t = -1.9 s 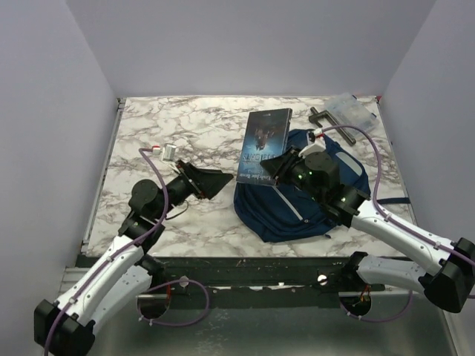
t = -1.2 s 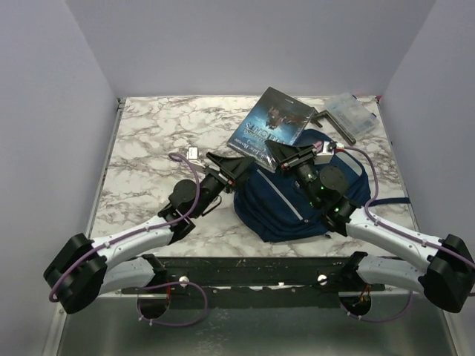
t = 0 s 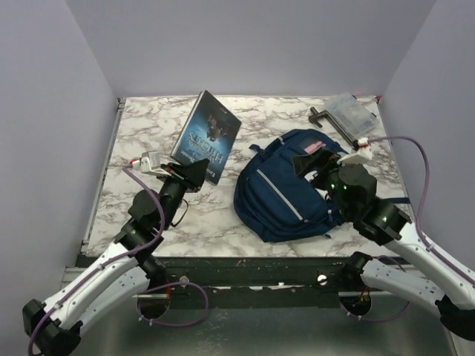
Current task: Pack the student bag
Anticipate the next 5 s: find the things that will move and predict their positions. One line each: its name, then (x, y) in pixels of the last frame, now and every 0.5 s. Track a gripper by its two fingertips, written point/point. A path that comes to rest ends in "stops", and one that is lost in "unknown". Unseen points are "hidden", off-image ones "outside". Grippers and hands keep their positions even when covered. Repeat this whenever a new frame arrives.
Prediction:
blue hardcover book: (206, 138) (175, 170) (181, 179) (192, 186) (211, 190) (236, 194) (264, 194) hidden hidden hidden hidden
robot's left gripper: (203, 159)/(206, 159) (171, 186)/(175, 186) (176, 192)/(180, 192) (186, 196)/(190, 196) (200, 197)/(203, 196) (230, 209)/(232, 207) (239, 199)/(240, 196) (287, 189)/(289, 187) (286, 190)/(293, 182) (279, 195)/(288, 184) (296, 186)/(299, 182)
robot's right gripper: (293, 157)/(315, 165) (246, 211)/(262, 197) (253, 216)/(258, 211) (259, 206)/(259, 206) (269, 183)/(269, 183) (270, 179)/(270, 179) stops

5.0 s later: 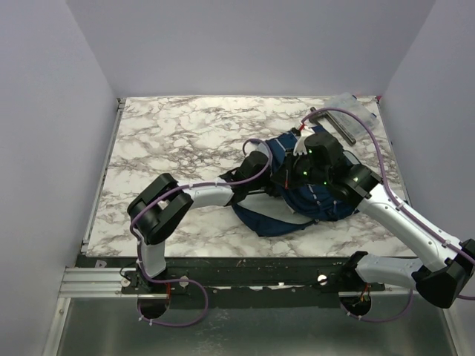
navy blue backpack: (298, 182) (298, 183) (299, 183) (299, 181) (298, 176) (298, 175) (298, 175) (295, 175) stops
robot's left gripper: (294, 187)/(298, 183) (268, 188)/(275, 183) (226, 200)/(235, 195) (244, 215)/(255, 208) (232, 175)/(239, 168) (241, 203)/(253, 208) (249, 221)/(260, 230) (260, 230)/(273, 243) (268, 219)/(279, 226) (271, 219)/(278, 222) (275, 211)/(280, 213)
robot's right gripper: (272, 178)/(272, 178) (272, 181)/(272, 181) (245, 216)/(254, 214) (280, 186)/(300, 187) (284, 196)/(303, 198) (288, 211)/(308, 212) (277, 219)/(292, 213) (270, 204)/(270, 204) (262, 197)/(280, 196) (287, 196)/(302, 201) (294, 199)/(307, 204)

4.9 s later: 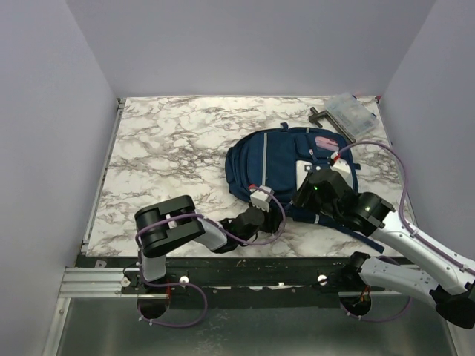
navy blue backpack: (292, 174) (292, 174) (290, 177) (288, 177) (286, 181) (283, 180) (280, 178) (277, 176) (277, 175) (278, 175) (283, 176)
robot's left gripper: (273, 211)/(282, 215) (279, 214)/(279, 214) (275, 222)/(275, 222) (271, 220)/(272, 220) (274, 227)/(274, 227) (275, 229)/(275, 229) (271, 229)/(271, 229) (265, 229)/(271, 233) (262, 219)/(271, 224) (266, 219)/(268, 220) (250, 222)/(250, 222)
robot's right gripper: (293, 196)/(307, 202) (292, 208)/(307, 213) (301, 208)/(310, 215) (312, 200)/(321, 207) (285, 212)/(302, 219) (282, 224)/(290, 237) (275, 223)/(275, 223) (276, 219)/(276, 219) (275, 217)/(275, 217) (275, 216)/(275, 216) (290, 214)/(290, 214)

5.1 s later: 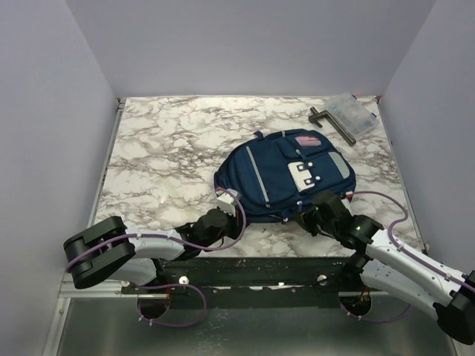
robot's left gripper: (249, 222)/(249, 222) (278, 223)/(286, 230) (282, 214)/(292, 220) (283, 211)/(284, 212) (269, 218)/(269, 219) (268, 226)/(268, 226) (264, 231)/(264, 231) (260, 230)/(260, 230) (255, 228)/(255, 228) (254, 225)/(254, 225) (244, 217)/(244, 217)
robot's right gripper: (294, 215)/(294, 215) (293, 211)/(293, 211) (288, 209)/(288, 209) (286, 206)/(286, 206) (296, 208)/(296, 208) (302, 206)/(304, 207) (276, 211)/(285, 208) (261, 227)/(270, 221) (262, 219)/(272, 212) (255, 222)/(263, 213) (261, 216)/(261, 216)

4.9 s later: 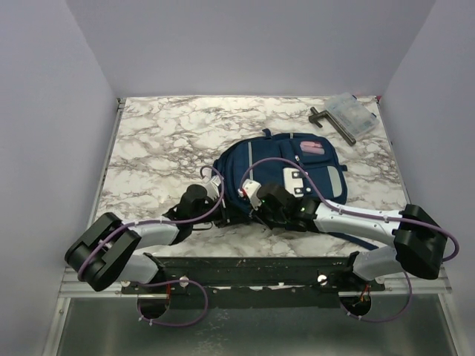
navy blue backpack: (281, 181) (284, 180) (287, 178) (289, 181) (291, 183) (288, 184) (288, 185) (292, 188) (292, 188) (292, 188) (295, 190)
robot's left gripper: (248, 219)/(248, 219) (231, 208)/(231, 208) (232, 204)/(232, 204) (244, 219)/(244, 219) (244, 219)/(244, 219) (227, 202)/(227, 202) (245, 222)/(245, 222) (247, 226)/(247, 226) (236, 217)/(236, 217) (237, 218)/(237, 218) (242, 229)/(242, 229)
robot's right gripper: (260, 216)/(260, 216) (270, 212)/(270, 212) (275, 217)/(281, 202) (252, 218)/(256, 206) (253, 217)/(254, 216) (279, 217)/(279, 217) (262, 219)/(267, 203) (257, 226)/(258, 217) (266, 222)/(266, 222) (288, 221)/(290, 210) (253, 230)/(257, 211)

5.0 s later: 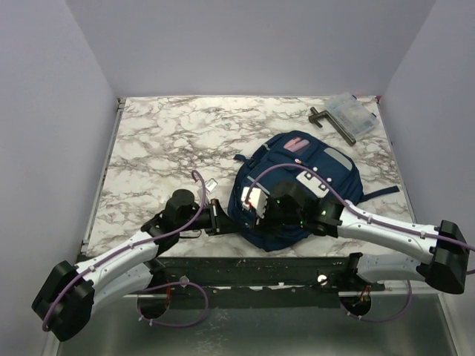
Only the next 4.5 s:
robot's left gripper: (242, 229)/(242, 229) (241, 230)/(241, 230) (240, 229)/(240, 229) (240, 229)/(240, 229) (235, 218)/(241, 217) (221, 202)/(230, 217) (235, 228)/(238, 239) (243, 230)/(245, 237) stops
robot's right gripper: (253, 230)/(257, 212) (241, 232)/(243, 217) (241, 230)/(242, 218) (239, 230)/(239, 224) (241, 230)/(241, 230) (242, 232)/(242, 232) stops

